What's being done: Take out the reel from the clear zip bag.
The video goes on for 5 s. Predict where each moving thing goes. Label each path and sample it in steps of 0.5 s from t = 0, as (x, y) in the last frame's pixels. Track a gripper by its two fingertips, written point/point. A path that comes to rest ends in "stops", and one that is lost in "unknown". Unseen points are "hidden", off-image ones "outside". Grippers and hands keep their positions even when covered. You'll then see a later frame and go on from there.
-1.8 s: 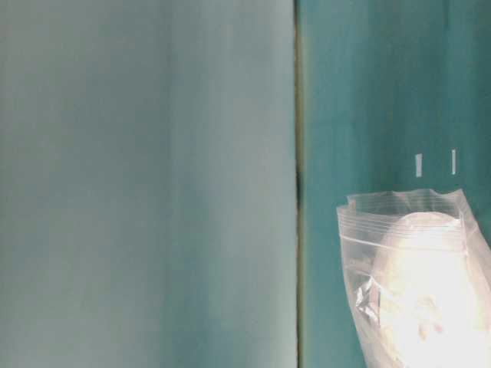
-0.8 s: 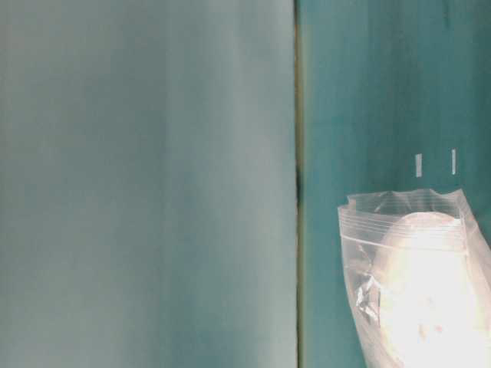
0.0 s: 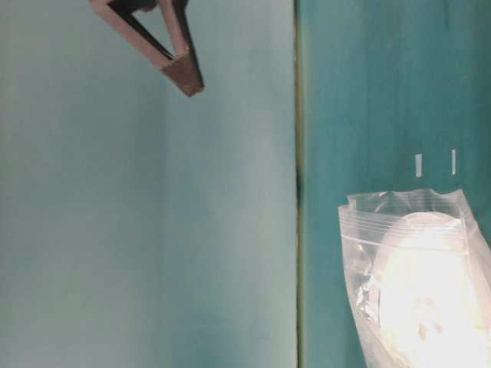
black robot gripper: (193, 94)/(200, 90) (203, 97)/(210, 92) (203, 97)/(210, 92) (203, 97)/(210, 92) (203, 97)/(210, 92) (237, 87)/(244, 81) (278, 115)/(289, 100) (362, 166)/(387, 123) (374, 193)/(402, 152) (385, 219)/(415, 181) (394, 242)/(425, 206)

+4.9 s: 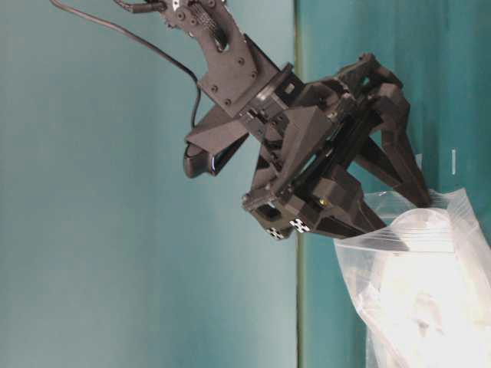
white component reel: (427, 321) (424, 328) (421, 334) (421, 337) (428, 330) (427, 309) (429, 262) (428, 199) (426, 158) (426, 130) (427, 106)
clear zip bag: (426, 320) (423, 324) (420, 327) (419, 328) (426, 322) (428, 319) (433, 317) stops
black robot gripper: (394, 241)/(426, 205) (392, 247)/(423, 210) (389, 253)/(421, 216) (392, 254)/(420, 220) (410, 235)/(422, 220) (413, 216)/(420, 202) (419, 170)/(424, 156) (417, 108)/(421, 94) (413, 68)/(417, 55) (412, 41)/(416, 28) (411, 18)/(415, 10)

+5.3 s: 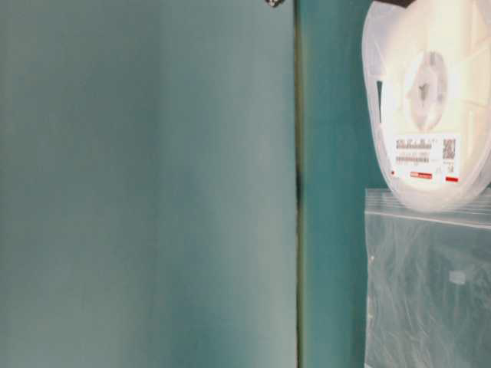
white component reel: (427, 92) (427, 64) (427, 35) (429, 32) stops

